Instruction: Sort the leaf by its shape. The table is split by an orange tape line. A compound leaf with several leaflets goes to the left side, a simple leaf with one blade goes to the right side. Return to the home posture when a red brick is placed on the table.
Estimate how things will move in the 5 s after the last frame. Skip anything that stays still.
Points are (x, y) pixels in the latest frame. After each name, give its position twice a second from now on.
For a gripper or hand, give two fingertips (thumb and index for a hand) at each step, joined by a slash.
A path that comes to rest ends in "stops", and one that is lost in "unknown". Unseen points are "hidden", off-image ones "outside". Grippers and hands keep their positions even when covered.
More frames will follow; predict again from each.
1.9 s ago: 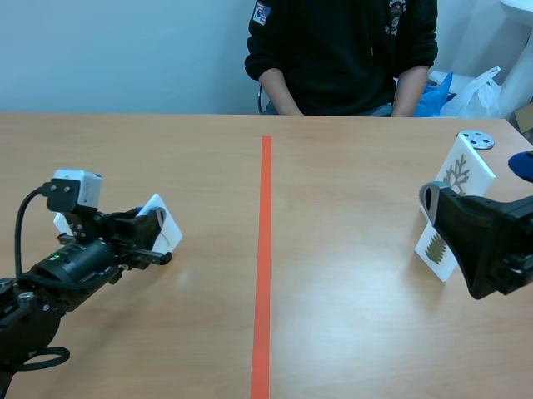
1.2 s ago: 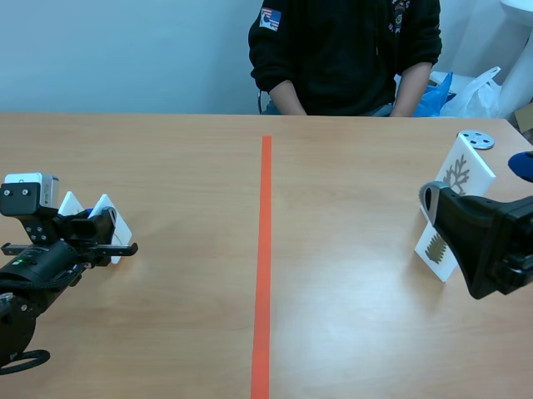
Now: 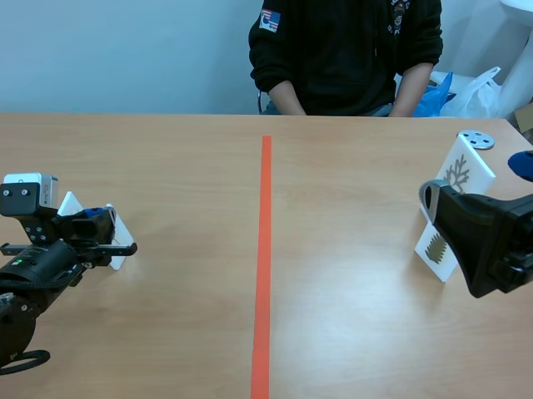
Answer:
white card with three-leaflet leaf: hidden hidden hidden (306, 95) (269, 209) (263, 239) stops
hand on the left: outside outside outside (300, 99)/(303, 124) (278, 199)/(249, 213) (298, 198)/(238, 210) outside outside outside outside outside
robot's left gripper: (101, 210)/(105, 210) (97, 184)/(109, 183) (77, 78)/(129, 91) (84, 188)/(160, 217) (77, 197)/(155, 219) (78, 198)/(156, 221) (134, 232)/(199, 262) (172, 239)/(227, 266) (194, 223)/(246, 247) (218, 221)/(266, 252) (249, 233)/(294, 269)
robot's right gripper: (429, 194)/(509, 167) (429, 194)/(509, 167) (429, 195)/(509, 167) (439, 198)/(518, 171) (436, 203)/(513, 174) stops

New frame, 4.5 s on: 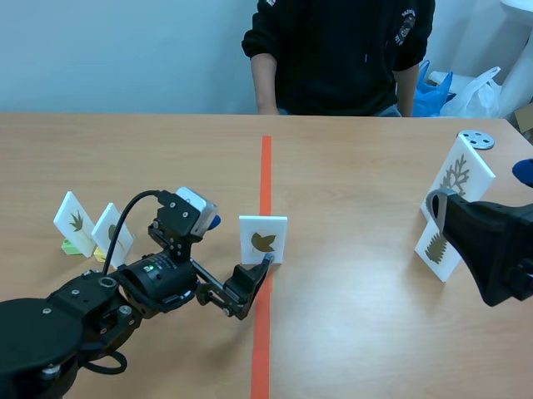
white card with three-leaflet leaf: (263, 239) (263, 240) (262, 241) (237, 240) (196, 240) (156, 240) (118, 256) (88, 271) (89, 265) stops
robot's left gripper: (218, 221)/(266, 252) (249, 233)/(294, 269) (255, 246)/(279, 266) (257, 251)/(258, 251) (259, 231)/(260, 231) (167, 250)/(168, 250) (93, 257)/(94, 257) (85, 292)/(87, 292) (84, 273)/(91, 273) (63, 278)/(108, 275) (38, 218)/(90, 216)

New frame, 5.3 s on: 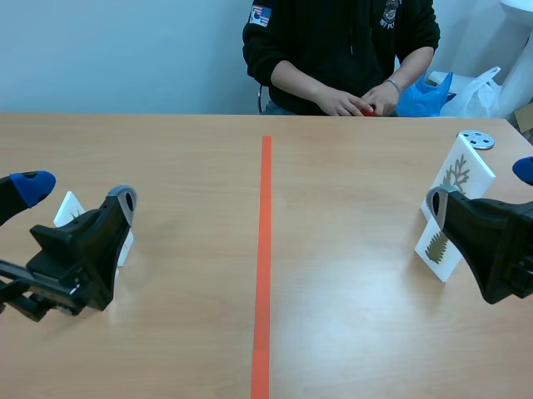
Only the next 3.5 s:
red and green brick stack: (366, 124) (340, 123) (297, 128) (258, 239) (259, 244) stops
hand on the left: (372, 109)/(363, 116) (332, 112)/(326, 120) (298, 132)/(286, 137) (285, 239)/(232, 238) (306, 211)/(235, 221) (295, 112)/(281, 120) (279, 112)/(268, 121) outside
hand on the right: (361, 102)/(375, 115) (338, 111)/(352, 118) outside outside outside outside (383, 116)/(393, 125) outside
robot's left gripper: (48, 179)/(118, 189) (80, 193)/(159, 223) stops
robot's right gripper: (436, 201)/(513, 173) (431, 211)/(506, 180) (432, 205)/(507, 175) stops

